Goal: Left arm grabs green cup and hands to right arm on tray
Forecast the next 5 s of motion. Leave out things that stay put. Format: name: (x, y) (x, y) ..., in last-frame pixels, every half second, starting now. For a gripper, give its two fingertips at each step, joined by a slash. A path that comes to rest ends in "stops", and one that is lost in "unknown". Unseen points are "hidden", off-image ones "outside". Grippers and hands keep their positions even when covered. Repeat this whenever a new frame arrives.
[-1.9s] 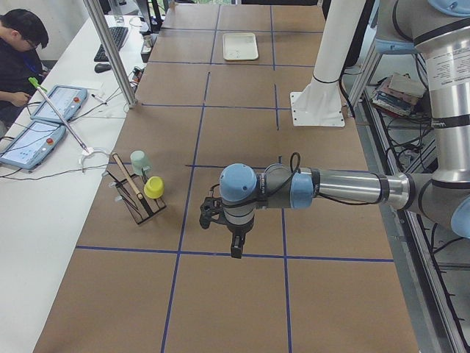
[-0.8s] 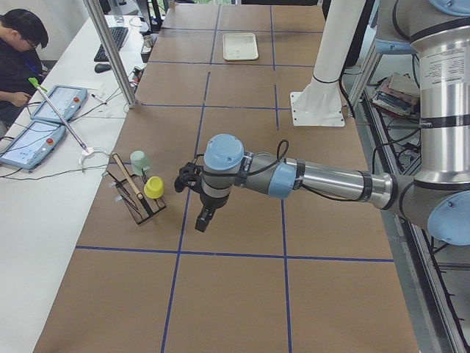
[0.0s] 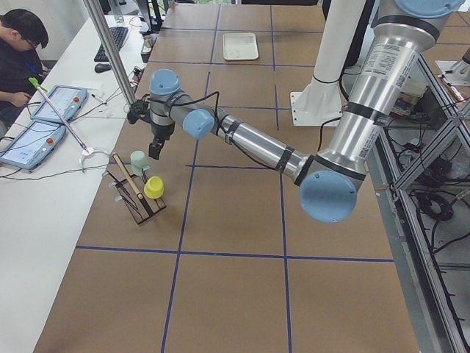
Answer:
pale green cup: (140, 163) (140, 163) (140, 163) (140, 163) (139, 163) (138, 161) (137, 152) (141, 142) (156, 128) hidden hidden
left gripper: (153, 158)/(157, 152) (144, 159)/(148, 152) (137, 161)/(142, 154) (132, 165)/(139, 157) (133, 166)/(139, 158) (132, 164)/(138, 156) (130, 155)/(137, 147) (135, 145)/(141, 137) (155, 134)/(156, 124) (183, 118)/(181, 109) (215, 100)/(211, 94)

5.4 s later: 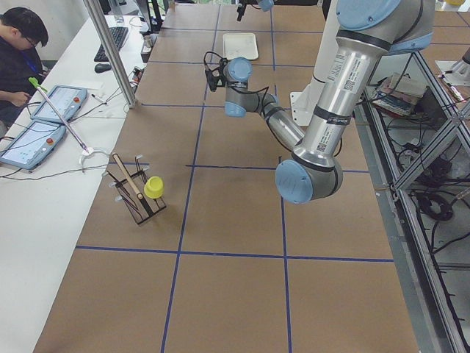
left gripper: (241, 85)/(235, 81) (249, 72)/(243, 68) (258, 58)/(250, 55) (264, 47)/(256, 46) (264, 47)/(256, 45) (263, 47)/(256, 45) (263, 47)/(255, 44) (262, 47)/(255, 44) (262, 46)/(255, 43) (256, 46)/(249, 43) (249, 46)/(242, 42)
right gripper: (239, 21)/(241, 18) (244, 26)/(247, 23) (250, 31)/(253, 28) (254, 35)/(258, 33) (256, 37)/(260, 35) stops

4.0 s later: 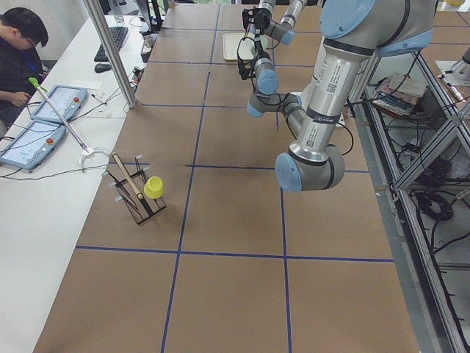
pale green cup: (259, 46) (259, 46) (258, 46) (256, 45) (246, 44) (237, 43) (233, 36) (234, 24) (235, 27) (236, 30) (237, 33)
left gripper: (262, 46)/(255, 43) (255, 46)/(248, 43) (248, 46)/(242, 42) (239, 52)/(234, 47) (222, 80)/(220, 75) (205, 108)/(207, 103) (193, 138)/(198, 135) (190, 169)/(196, 171) (205, 193)/(209, 191) (219, 217)/(222, 212) (234, 240)/(236, 232)
right gripper: (256, 40)/(259, 38) (256, 40)/(259, 38) (256, 39)/(259, 37) (254, 39)/(256, 37) (245, 41)/(247, 38) (236, 43)/(238, 39) (232, 38)/(233, 34) (233, 27)/(234, 23) (234, 31)/(236, 26) (236, 34)/(237, 29) (237, 37)/(239, 32)

